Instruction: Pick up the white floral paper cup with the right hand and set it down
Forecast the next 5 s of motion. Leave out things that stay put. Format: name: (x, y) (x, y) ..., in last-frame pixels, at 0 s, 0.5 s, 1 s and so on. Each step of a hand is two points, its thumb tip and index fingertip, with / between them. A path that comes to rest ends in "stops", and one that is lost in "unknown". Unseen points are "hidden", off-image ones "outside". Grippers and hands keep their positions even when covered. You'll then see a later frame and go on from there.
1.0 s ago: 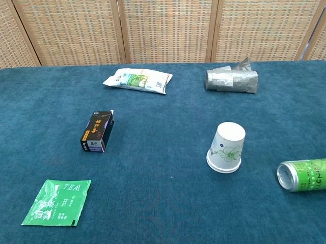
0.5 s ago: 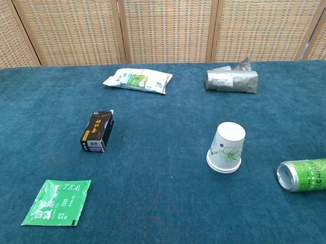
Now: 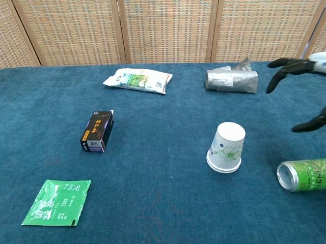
white paper cup with green flower: (227, 146) (227, 146) (227, 146) (227, 147) (225, 144) (223, 141) (222, 135) (219, 129) (217, 104) (246, 103) (268, 129)
white paper cup with fern and blue flower: (226, 149) (226, 149) (226, 149) (226, 149) (224, 147) (222, 143) (221, 138) (216, 143) (212, 147) stops
right robot hand: (293, 130)/(268, 92) (248, 144)/(228, 111) (238, 151)/(220, 120) (239, 148)/(226, 126) (237, 144)/(224, 122) (235, 139)/(223, 118) (234, 133)/(222, 111) (231, 127)/(220, 105) (231, 101)/(220, 77) (260, 100)/(249, 77) (281, 124)/(261, 93)

